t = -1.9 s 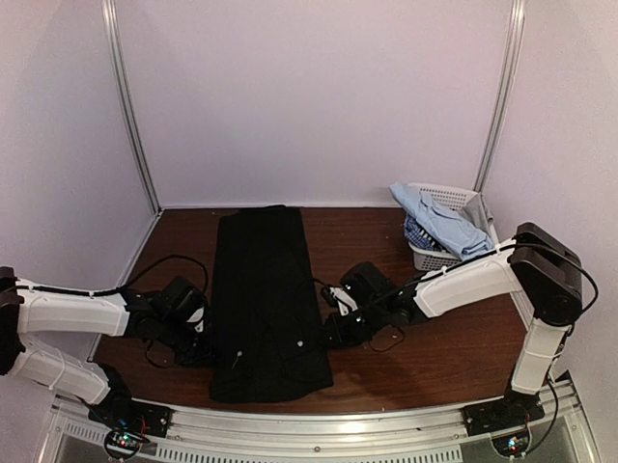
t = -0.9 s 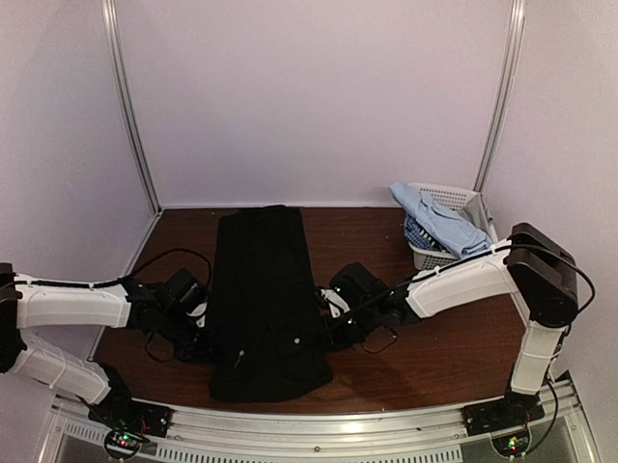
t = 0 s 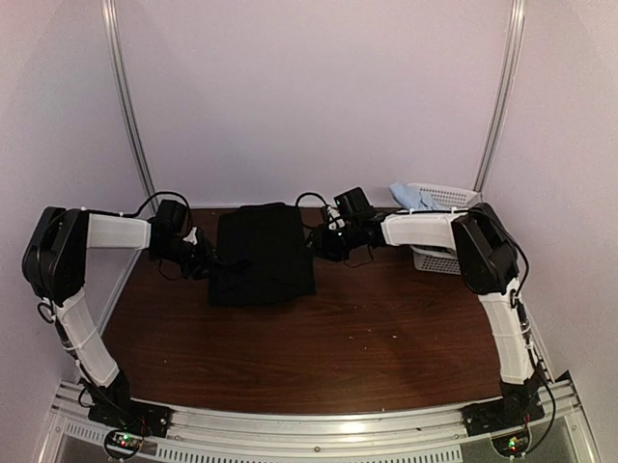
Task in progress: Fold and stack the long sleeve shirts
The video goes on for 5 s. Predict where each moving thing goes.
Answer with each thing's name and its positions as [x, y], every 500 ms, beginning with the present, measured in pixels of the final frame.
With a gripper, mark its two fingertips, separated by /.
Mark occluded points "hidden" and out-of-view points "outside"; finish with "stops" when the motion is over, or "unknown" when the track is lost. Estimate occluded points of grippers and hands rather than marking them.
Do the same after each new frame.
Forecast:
left gripper: [225, 261]/[217, 276] [223, 264]/[214, 280] [226, 282]/[217, 296] [227, 292]/[220, 301] [230, 272]/[226, 278] [237, 236]/[233, 242] [234, 236]/[229, 243] [225, 258]/[219, 269] [215, 280]/[209, 294] [217, 284]/[212, 293] [222, 287]/[219, 293]
right gripper: [305, 242]/[313, 257] [300, 260]/[307, 274] [301, 274]/[307, 284] [301, 280]/[304, 286] [299, 263]/[302, 269] [298, 235]/[301, 241] [299, 236]/[303, 243] [302, 254]/[306, 263] [304, 273]/[310, 283] [306, 279]/[309, 285] [318, 288]/[321, 294]

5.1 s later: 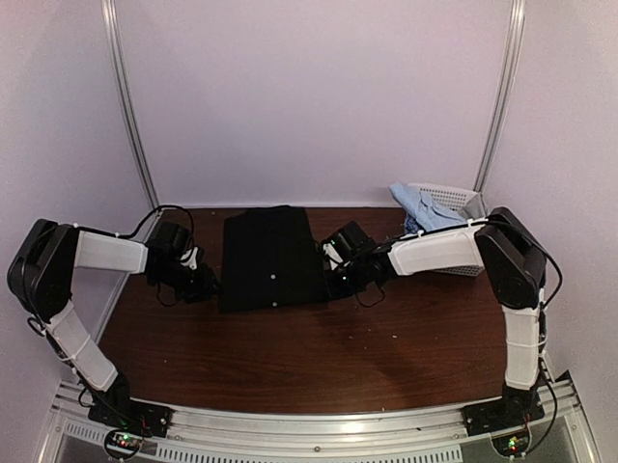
black long sleeve shirt: [271, 260] [273, 261] [273, 261] [273, 261] [273, 268] [273, 276] [271, 267] [268, 254] [267, 251] [277, 261] [300, 286]
left gripper: [224, 287]/[221, 293] [227, 294]/[219, 306] [229, 299]/[221, 309] [229, 303]/[225, 309] [225, 309]/[223, 314] [220, 297]/[219, 301] [222, 251]/[220, 256] [231, 218]/[226, 225] [230, 235]/[221, 246] [233, 268]/[229, 274] [244, 294]/[237, 302]
right gripper: [322, 291]/[324, 297] [323, 296]/[326, 302] [323, 299]/[326, 304] [323, 299]/[326, 304] [325, 305]/[327, 310] [322, 290]/[324, 296] [315, 239]/[318, 245] [323, 226]/[330, 234] [303, 242]/[311, 252] [313, 266]/[316, 273] [344, 291]/[350, 300]

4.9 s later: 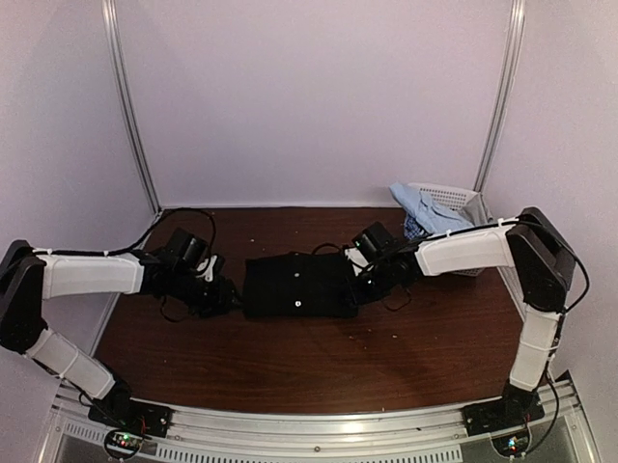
black long sleeve shirt: [300, 286] [300, 286] [301, 285] [301, 285] [301, 285] [309, 281] [309, 283] [313, 281] [324, 292] [306, 290] [298, 283]
left gripper: [243, 301]/[237, 310] [251, 261]/[242, 268] [258, 255]/[248, 262] [257, 258]/[251, 263] [256, 256]/[252, 260] [261, 241]/[258, 245] [265, 238]/[261, 242] [275, 229]/[271, 233] [294, 244]/[290, 248] [258, 258]/[254, 262] [250, 246]/[246, 250]
right gripper: [345, 294]/[351, 304] [337, 270]/[345, 280] [333, 258]/[339, 267] [334, 255]/[338, 260] [331, 254]/[335, 259] [343, 244]/[347, 248] [342, 250]/[346, 255] [356, 251]/[360, 256] [368, 281]/[371, 286] [338, 260]/[342, 265] [331, 243]/[335, 248]

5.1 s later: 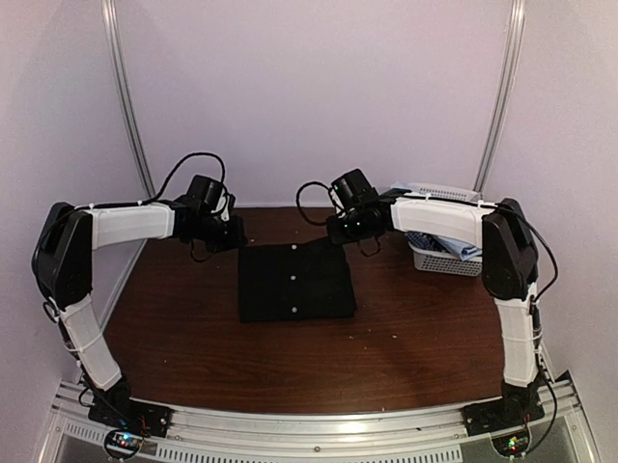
black long sleeve shirt: [295, 282] [307, 285] [311, 283] [315, 281] [316, 284] [318, 287] [320, 287] [320, 287] [318, 287] [301, 289] [285, 295]
left gripper: [247, 242]/[243, 246] [273, 239]/[269, 243] [281, 234]/[274, 238] [280, 233]/[269, 238] [280, 244]/[267, 250] [297, 247]/[285, 253] [282, 243]/[268, 247] [273, 267]/[257, 271] [272, 293]/[262, 300] [252, 308]/[247, 313] [235, 312]/[228, 318]
right gripper: [329, 238]/[333, 243] [352, 265]/[356, 270] [359, 265]/[364, 270] [359, 260]/[366, 266] [349, 275]/[357, 283] [349, 305]/[356, 314] [351, 300]/[359, 308] [363, 277]/[370, 285] [364, 281]/[369, 285] [345, 273]/[350, 278] [327, 274]/[333, 281]

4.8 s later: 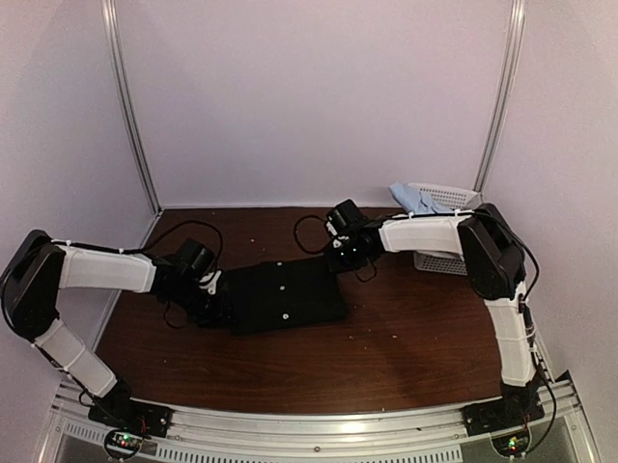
black long sleeve shirt: [285, 295] [285, 295] [285, 295] [285, 294] [284, 294] [252, 292] [236, 282] [231, 269] [234, 265] [260, 280] [286, 307]
left gripper: [237, 318]/[232, 323] [232, 298]/[219, 308] [237, 300]/[227, 309] [238, 297]/[232, 304] [236, 296]/[232, 301] [203, 280]/[200, 285] [201, 252]/[198, 257] [222, 233]/[219, 239] [242, 229]/[237, 234] [273, 249]/[265, 255] [258, 248]/[243, 254]
right gripper: [328, 268]/[333, 273] [323, 287]/[331, 299] [334, 311]/[342, 321] [336, 304]/[341, 312] [334, 284]/[337, 290] [298, 277]/[302, 282] [259, 294]/[264, 300] [245, 297]/[250, 304] [253, 273]/[261, 283] [307, 242]/[317, 255] [327, 287]/[335, 301]

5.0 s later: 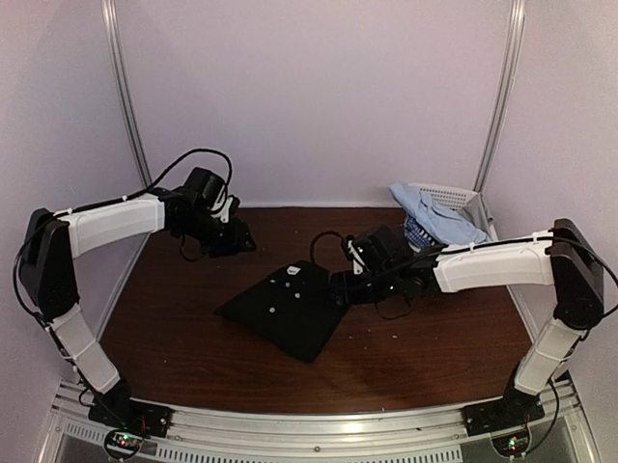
black long sleeve shirt: [289, 310] [289, 310] [283, 308] [272, 283] [275, 289] [279, 294] [282, 299] [284, 301] stops
left gripper: [257, 248]/[240, 254] [255, 284]/[237, 291] [256, 291]/[244, 297] [248, 262]/[243, 268] [250, 261]/[245, 266] [252, 260]/[246, 265] [253, 261]/[247, 265] [247, 275]/[239, 281] [241, 289]/[232, 298] [240, 287]/[229, 295] [247, 292]/[237, 300]
right gripper: [328, 291]/[337, 305] [327, 309]/[335, 323] [322, 305]/[326, 312] [303, 279]/[307, 285] [303, 290]/[309, 298] [303, 301]/[311, 310] [303, 311]/[313, 322] [299, 311]/[309, 322] [295, 310]/[305, 321] [308, 297]/[319, 308] [333, 274]/[342, 288]

